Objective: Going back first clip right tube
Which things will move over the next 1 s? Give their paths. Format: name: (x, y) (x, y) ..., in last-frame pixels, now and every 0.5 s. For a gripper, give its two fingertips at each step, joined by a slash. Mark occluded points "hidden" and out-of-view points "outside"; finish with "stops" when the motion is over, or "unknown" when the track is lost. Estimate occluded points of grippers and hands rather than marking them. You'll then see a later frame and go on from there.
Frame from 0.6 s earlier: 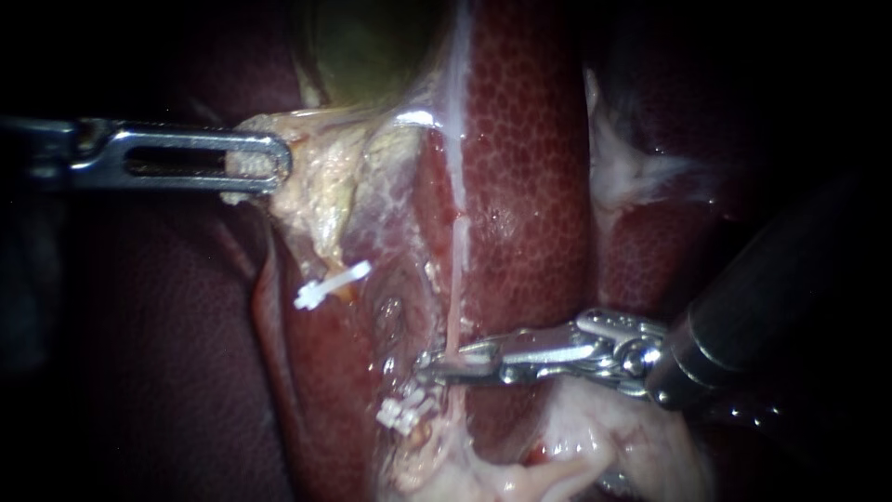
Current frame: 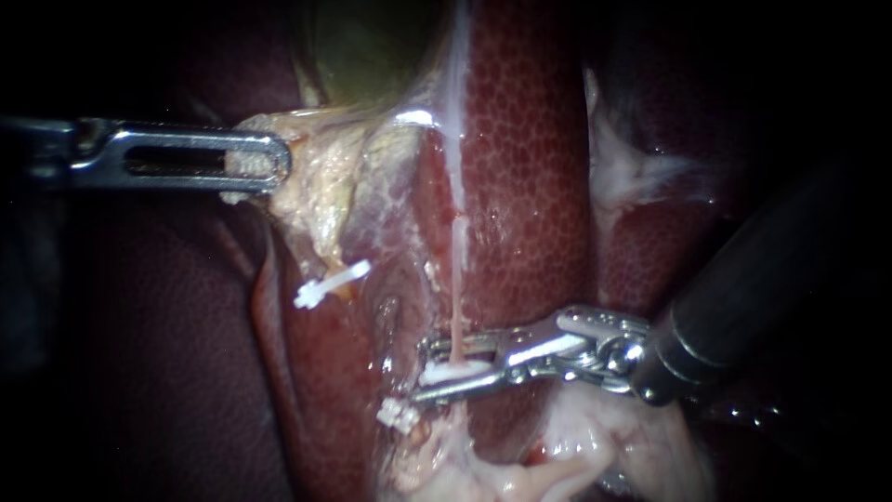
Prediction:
right gripper: (422, 344)/(414, 396) (450, 318)/(446, 386) (535, 261)/(541, 340)

